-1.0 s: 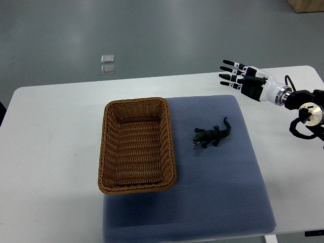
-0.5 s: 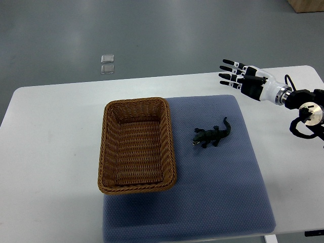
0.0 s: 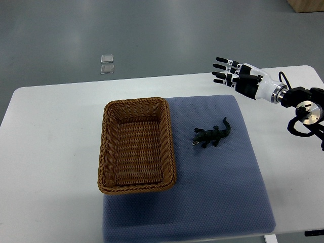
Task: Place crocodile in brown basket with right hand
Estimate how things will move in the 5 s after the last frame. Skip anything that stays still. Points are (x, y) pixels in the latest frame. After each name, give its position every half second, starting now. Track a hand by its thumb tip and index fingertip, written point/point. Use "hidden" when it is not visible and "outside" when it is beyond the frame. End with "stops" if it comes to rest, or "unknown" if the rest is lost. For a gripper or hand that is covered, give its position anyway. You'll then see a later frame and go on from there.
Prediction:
right robot hand: (232, 79)/(216, 59) (228, 84)/(210, 63) (216, 98)/(198, 71) (209, 111)/(190, 81) (226, 122)/(198, 99) (232, 136)/(199, 116) (225, 144)/(193, 124) (222, 145)/(191, 125) (221, 145)/(192, 127) (220, 145)/(198, 130) (220, 139)/(199, 128)

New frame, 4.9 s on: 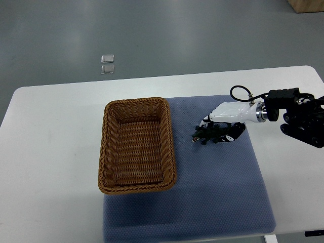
dark green toy crocodile: (212, 132) (212, 129) (212, 125) (209, 117) (184, 112) (132, 117) (123, 136) (125, 143) stops
right robot hand: (219, 140)/(199, 128) (222, 135)/(201, 127) (222, 129)/(202, 124) (219, 122)/(199, 116) (196, 117)/(175, 111) (145, 119)/(121, 114) (132, 137)/(111, 133) (141, 140)/(120, 132) (172, 112)/(152, 97) (208, 77)/(190, 56) (234, 74)/(221, 53)

